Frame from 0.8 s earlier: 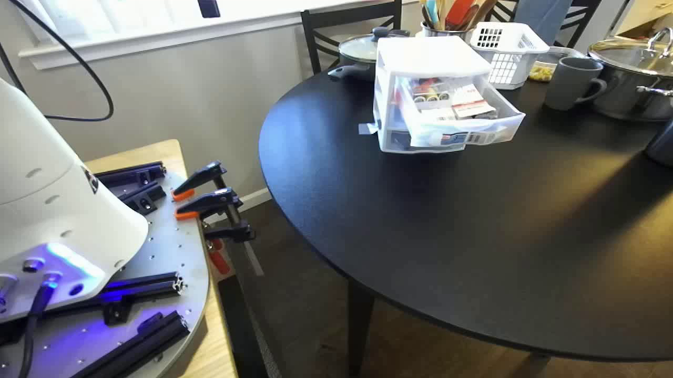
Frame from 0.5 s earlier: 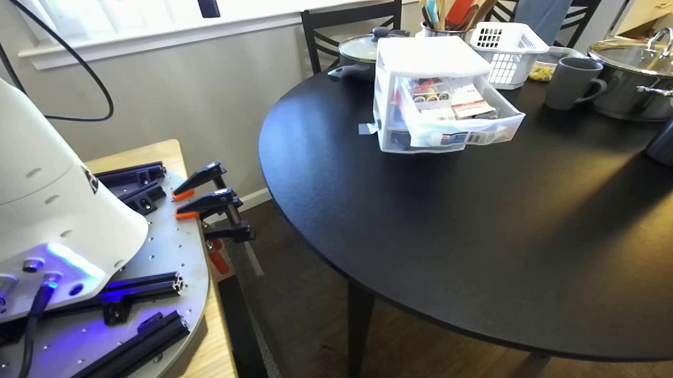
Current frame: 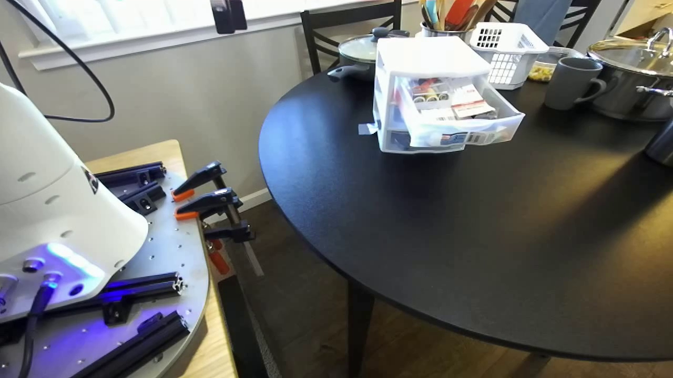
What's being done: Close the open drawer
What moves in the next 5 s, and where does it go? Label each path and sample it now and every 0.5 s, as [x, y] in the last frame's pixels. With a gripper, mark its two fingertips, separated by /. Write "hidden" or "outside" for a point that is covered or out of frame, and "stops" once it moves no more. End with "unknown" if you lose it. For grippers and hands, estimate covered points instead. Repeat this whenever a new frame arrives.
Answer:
clear plastic drawer with packets: [453, 106] [453, 106] [453, 106] [453, 106] [453, 106] [453, 106] [453, 106] [452, 104] [449, 97] [441, 84] [437, 79]
black robot gripper: [225, 33]/[240, 28] [271, 78]/[303, 61] [311, 100]/[339, 81] [317, 107]/[344, 86] [384, 121]/[400, 102] [409, 140]/[419, 125] [433, 159]/[438, 149] [449, 163]/[450, 158] [446, 141]/[447, 136] [441, 110]/[442, 105] [436, 106]/[437, 102]

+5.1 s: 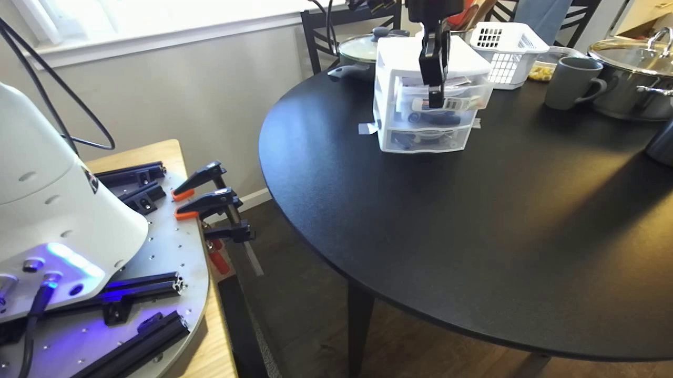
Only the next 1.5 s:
black robot gripper: [435, 107]/[436, 103] [431, 97]/[432, 93] [454, 94]/[454, 90] [477, 80]/[476, 77]

